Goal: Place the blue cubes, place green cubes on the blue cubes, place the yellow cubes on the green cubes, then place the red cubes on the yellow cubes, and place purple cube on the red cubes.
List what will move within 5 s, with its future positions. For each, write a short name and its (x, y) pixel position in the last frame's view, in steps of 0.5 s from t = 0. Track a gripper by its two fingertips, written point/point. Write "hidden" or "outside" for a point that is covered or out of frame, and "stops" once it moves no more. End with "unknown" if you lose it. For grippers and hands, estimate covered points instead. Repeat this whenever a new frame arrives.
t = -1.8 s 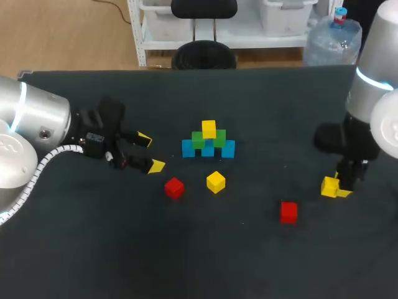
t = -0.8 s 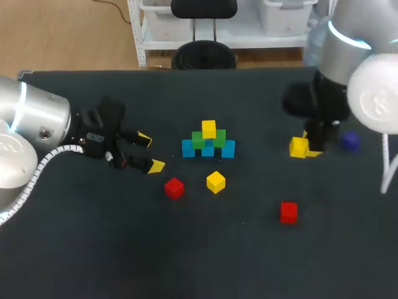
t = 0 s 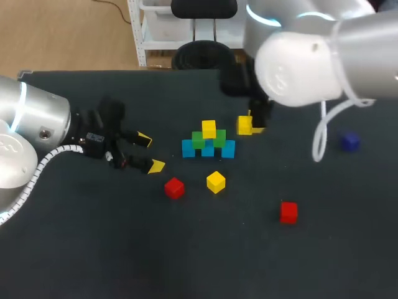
yellow cube: (244, 125) (234, 125) (228, 126) (226, 128) (223, 128) stops
robot's right gripper: (255, 131)/(253, 121) (242, 129)/(240, 120) (238, 131)/(236, 122) (236, 133)/(235, 124) (233, 133)/(231, 124) (232, 132)/(230, 124) (233, 133)/(231, 125) (233, 134)/(231, 125) (232, 133)/(230, 125) (232, 136)/(229, 120) (240, 136)/(238, 113)

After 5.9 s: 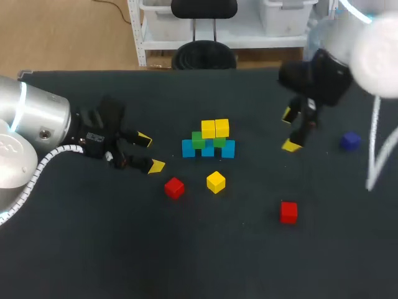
robot's left gripper: (150, 143)/(161, 165) (150, 143)/(161, 165) (150, 143)/(161, 165) (150, 143)/(161, 165) (155, 154)/(173, 178) (172, 160)/(193, 183) (190, 164)/(211, 187) (199, 169)/(222, 190) (205, 171)/(228, 191) (206, 175)/(225, 192) (209, 179)/(218, 187)
robot's right gripper: (287, 148)/(287, 122) (309, 166)/(311, 136) (309, 171)/(314, 138) stops

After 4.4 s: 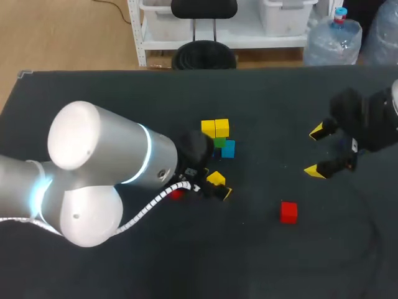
yellow cube: (216, 182) (216, 182) (218, 181) (204, 167) (181, 155) (172, 143) (174, 132) (181, 127) (186, 128) (191, 130) (191, 129)
robot's left gripper: (206, 174)/(226, 192) (208, 178)/(220, 189) (211, 178)/(219, 186) (200, 161)/(205, 171) (177, 149)/(179, 159) (168, 137)/(168, 146) (172, 127)/(172, 136) (180, 121)/(179, 130) (186, 123)/(184, 132) (190, 124)/(188, 133) (189, 124)/(187, 133)

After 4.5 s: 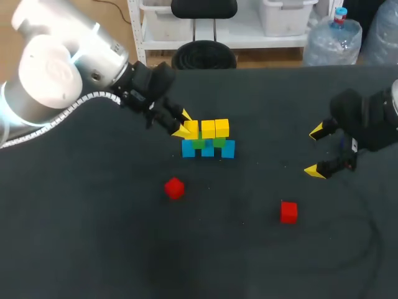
robot's left gripper: (190, 124)/(188, 133) (189, 124)/(187, 133) (190, 123)/(188, 132) (192, 123)/(190, 132) (192, 124)/(191, 132) (192, 124)/(190, 132) (192, 124)/(190, 132) (193, 124)/(191, 132) (192, 123)/(191, 132) (192, 110)/(188, 134) (182, 108)/(180, 133)

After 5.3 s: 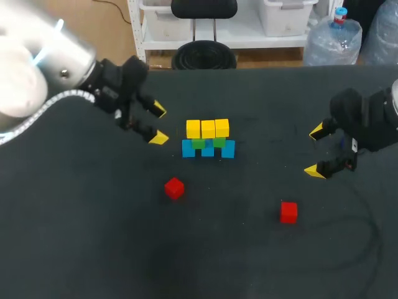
red cube: (289, 212) (289, 212) (289, 212) (289, 212) (289, 212) (289, 212) (289, 212) (289, 212) (289, 212) (291, 203) (295, 178)
robot's left gripper: (164, 115)/(165, 139) (147, 133)/(154, 159) (151, 142)/(161, 171) stops
robot's right gripper: (309, 171)/(314, 138) (309, 171)/(314, 138) (309, 171)/(314, 138) (309, 171)/(314, 138) (310, 183)/(313, 150) (313, 217)/(308, 181) (312, 232)/(306, 196) (301, 231)/(296, 197) (296, 229)/(292, 196) (292, 218)/(290, 206) (298, 206)/(295, 194)

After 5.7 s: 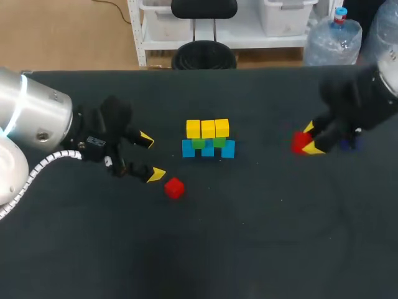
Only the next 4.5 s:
red cube: (302, 143) (275, 130) (248, 116) (244, 119) (239, 121) (227, 118) (221, 115) (219, 116) (216, 117) (215, 117)
robot's right gripper: (307, 150)/(306, 139) (271, 134)/(271, 122) (252, 122)/(252, 112) (253, 120)/(254, 110) (242, 127)/(242, 117) (231, 124)/(229, 114) (226, 120)/(225, 111) (224, 122)/(223, 113) (221, 122)/(220, 114) (220, 122)/(219, 114)

